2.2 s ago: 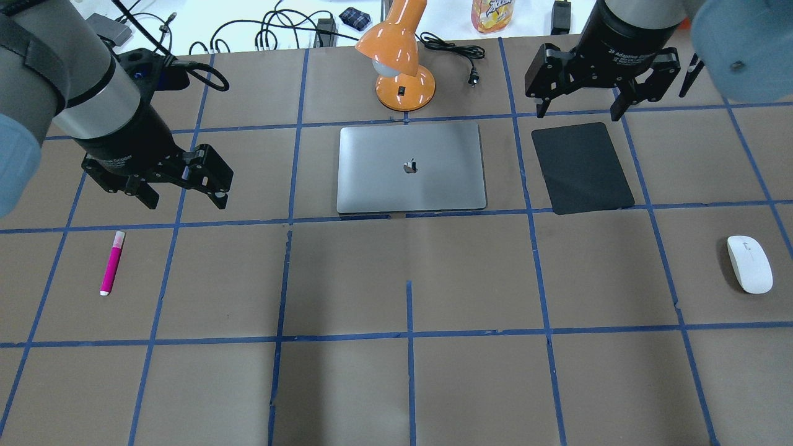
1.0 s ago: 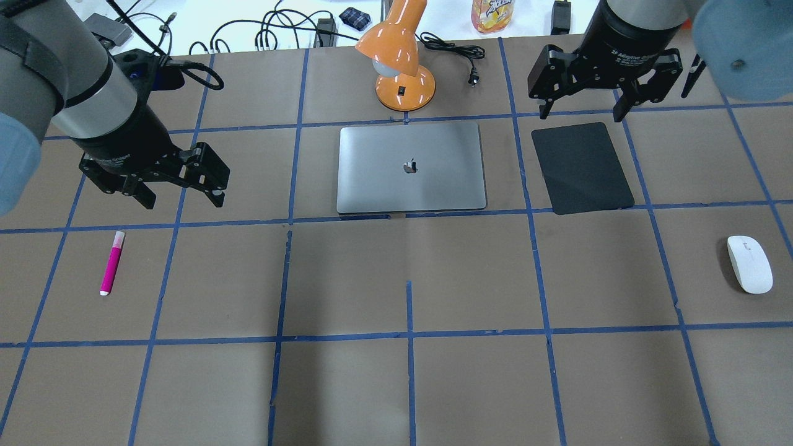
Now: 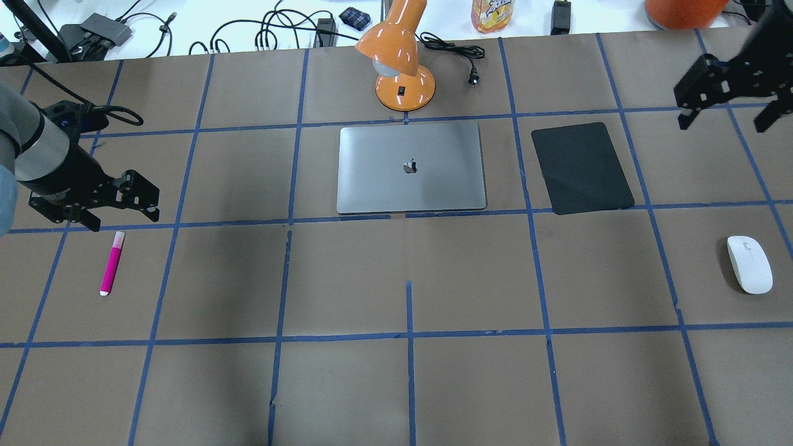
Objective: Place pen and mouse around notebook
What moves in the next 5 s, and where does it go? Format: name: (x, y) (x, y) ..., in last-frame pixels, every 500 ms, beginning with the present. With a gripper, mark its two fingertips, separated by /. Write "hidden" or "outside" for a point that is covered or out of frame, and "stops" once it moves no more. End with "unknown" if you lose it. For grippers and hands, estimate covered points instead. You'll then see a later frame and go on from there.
pink pen: (113, 263) (113, 263) (113, 263) (113, 263) (113, 263) (113, 263) (110, 264) (108, 256) (125, 240) (185, 226) (262, 237)
white computer mouse: (750, 264) (750, 264) (750, 264) (750, 263) (752, 262) (753, 261) (745, 234) (681, 182) (613, 149) (594, 157) (590, 160)
robot's left gripper: (101, 226)/(156, 217) (66, 240)/(116, 237) (62, 251)/(109, 247) (80, 259)/(123, 255) (92, 264)/(129, 260) (103, 266)/(126, 263) (109, 266)/(117, 265) (96, 262)/(104, 261) (120, 244)/(128, 240) (187, 225)/(193, 219) (286, 232)/(290, 225)
robot's right gripper: (685, 125)/(755, 128) (747, 205)/outside (740, 244)/(791, 245) (729, 256)/(776, 259) (727, 262)/(773, 264) (733, 263)/(764, 265) (736, 243)/(768, 244) (668, 173)/(699, 169) (592, 150)/(619, 145) (578, 160)/(606, 159) (571, 165)/(598, 165)

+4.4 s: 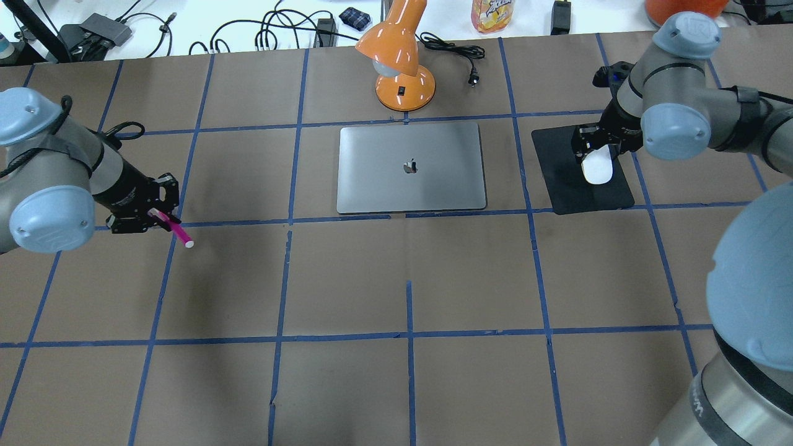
pink pen: (170, 224) (247, 234) (324, 245) (401, 255) (410, 255) stops
robot's left gripper: (170, 228)/(177, 222) (266, 228)/(272, 221) (344, 250)/(347, 242) (395, 260)/(397, 252) (412, 256)/(414, 249) (406, 262)/(410, 242) (372, 233)/(398, 198) (299, 193)/(342, 170) (209, 180)/(262, 173) (155, 196)/(214, 193) (151, 192)/(214, 188)
robot's right gripper: (580, 158)/(607, 158) (572, 164)/(599, 164) (569, 165)/(598, 164) (572, 151)/(611, 151) (588, 118)/(635, 121) (565, 102)/(624, 111) (541, 107)/(606, 118) (537, 110)/(606, 120) (538, 108)/(608, 116) (547, 108)/(617, 110) (547, 110)/(616, 112)

